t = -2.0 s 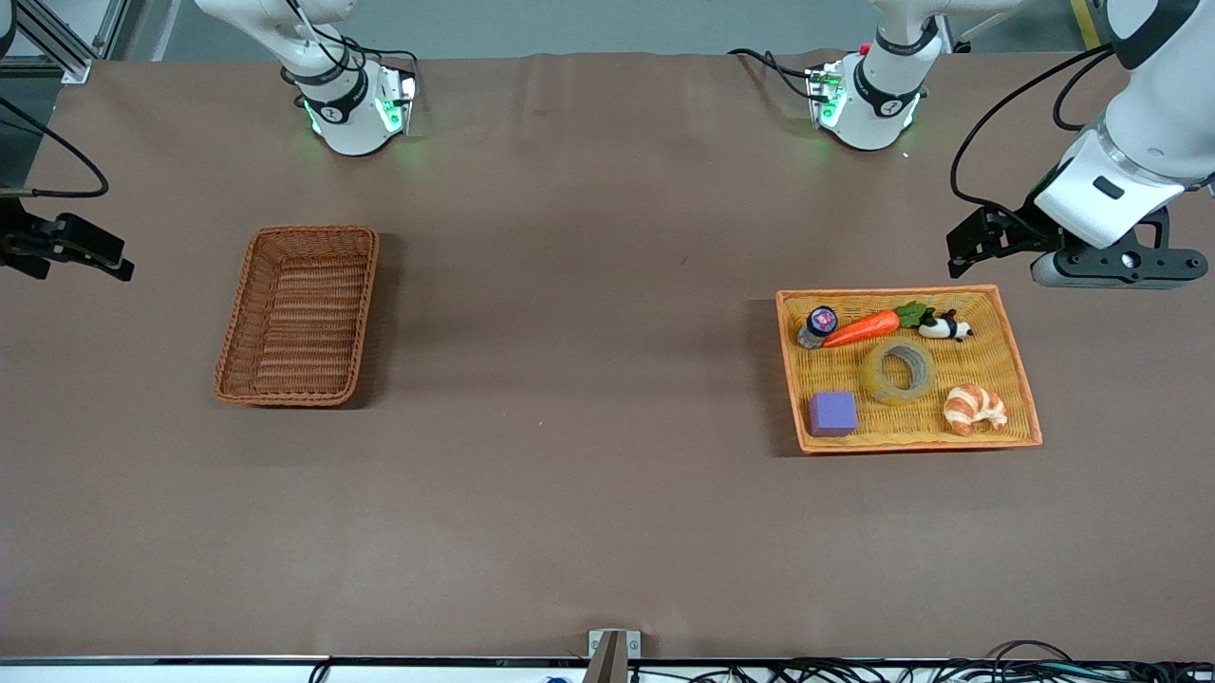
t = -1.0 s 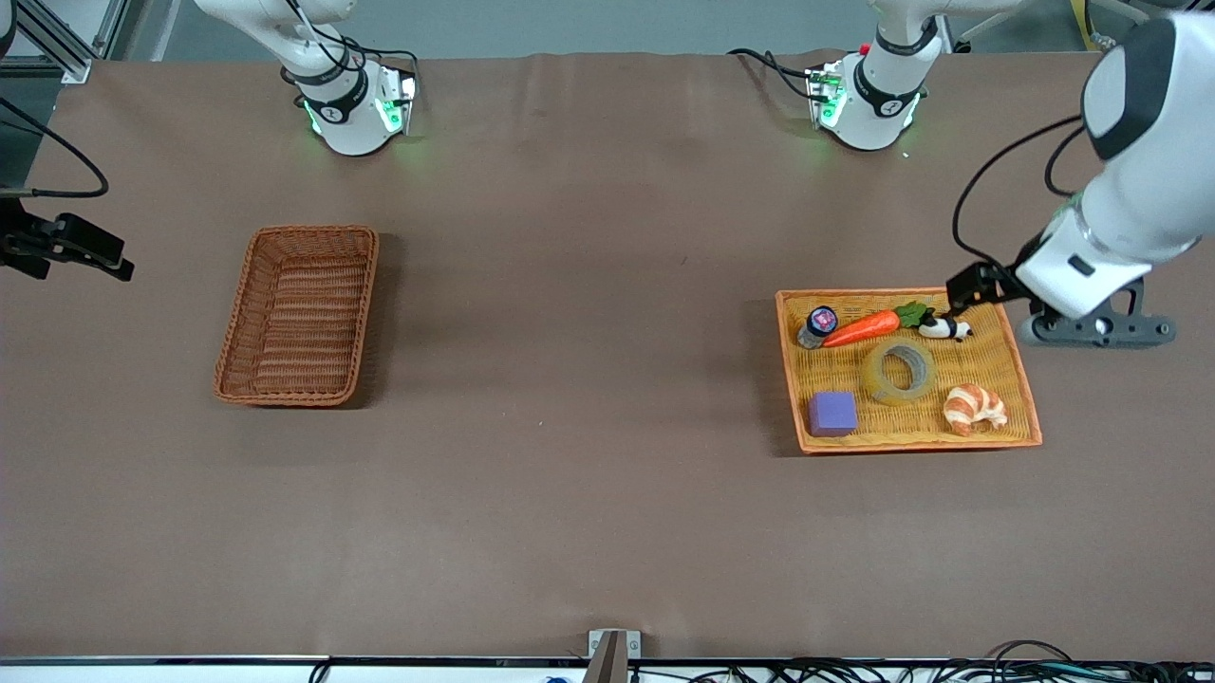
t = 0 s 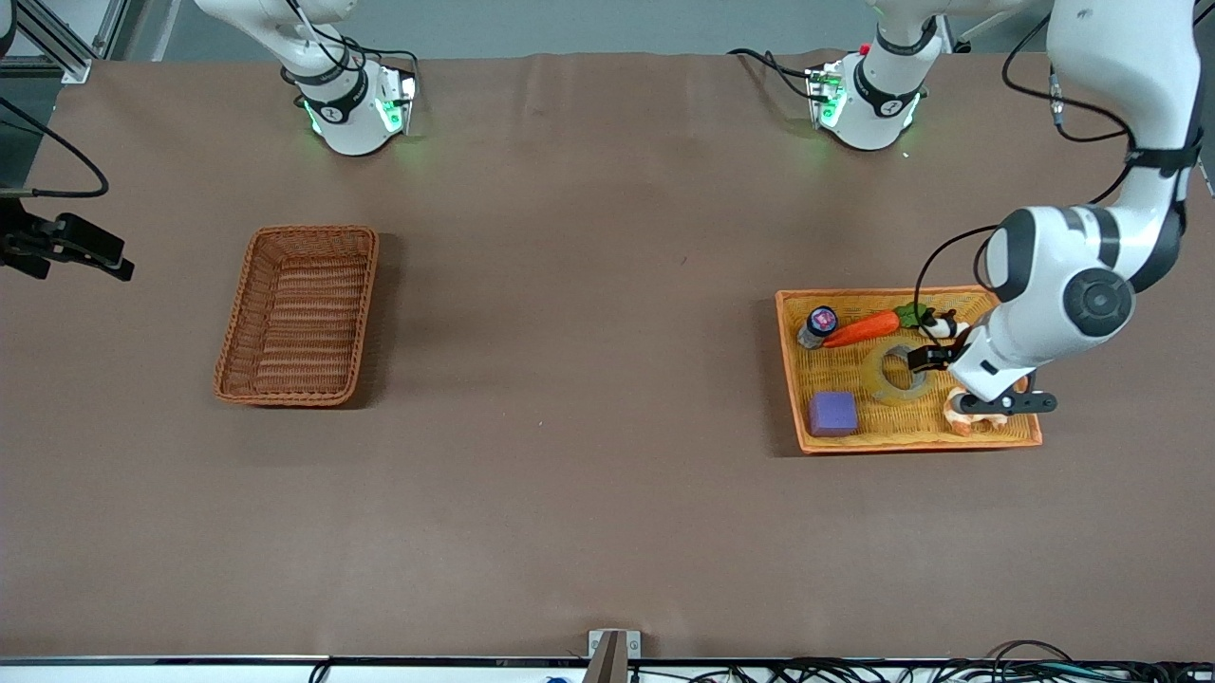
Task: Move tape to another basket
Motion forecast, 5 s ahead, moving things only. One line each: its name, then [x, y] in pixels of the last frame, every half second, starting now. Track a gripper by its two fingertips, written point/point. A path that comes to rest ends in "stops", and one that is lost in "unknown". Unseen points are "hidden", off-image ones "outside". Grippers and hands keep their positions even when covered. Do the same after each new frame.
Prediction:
yellowish tape roll: [898, 372] [898, 372] [898, 372] [854, 361] [777, 343] [637, 319] [560, 330] [550, 339] [541, 348] [534, 355] [534, 355]
robot's left gripper: [921, 362]/[976, 360] [911, 363]/[948, 362] [921, 361]/[932, 361] [923, 368]/[936, 368] [793, 335]/[806, 334] [662, 310]/[675, 308] [584, 317]/[595, 313] [546, 337]/[564, 330] [556, 362]/[603, 342] [662, 378]/[717, 360] [749, 375]/[814, 363]
robot's right gripper: [50, 271]/[128, 273] [50, 271]/[128, 273] [50, 271]/[128, 273] [50, 271]/[128, 273] [50, 271]/[127, 273] [50, 271]/[128, 273] [50, 271]/[128, 273] [51, 271]/[128, 273] [72, 275]/[147, 274] [274, 337]/[340, 332] [463, 345]/[518, 343]

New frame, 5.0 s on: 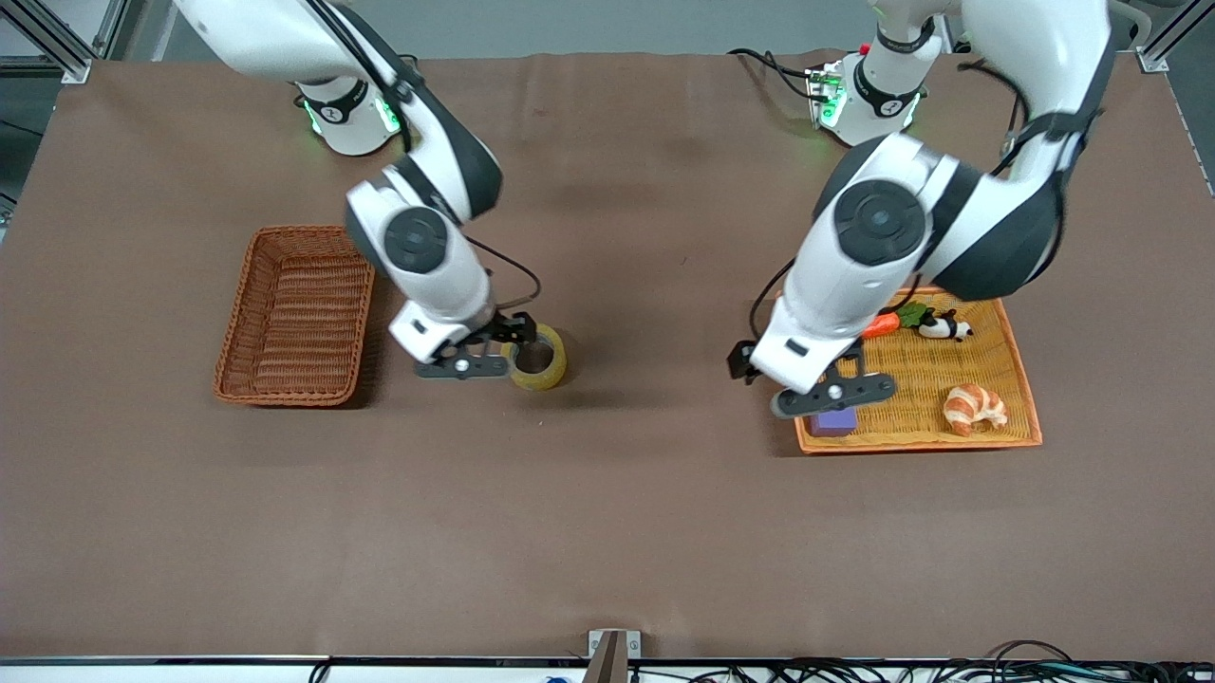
yellowish tape roll: [534, 355] [534, 355] [534, 355] [517, 357] [439, 360] [310, 335] [295, 309] [304, 302] stops
robot's left gripper: [750, 374]/[815, 363] [851, 335]/[923, 334] [956, 272]/[1035, 275] [970, 257]/[1050, 262] [977, 257]/[1056, 260] [979, 258]/[1058, 261] [978, 265]/[1058, 268] stops
robot's right gripper: [464, 345]/[519, 343] [487, 357]/[537, 353] [493, 359]/[535, 353] [504, 362]/[516, 361] [426, 363]/[440, 364] [252, 332]/[267, 332] [260, 312]/[272, 311] [279, 307]/[296, 305] [202, 313]/[257, 312] [108, 306]/[177, 307] [50, 266]/[130, 268]

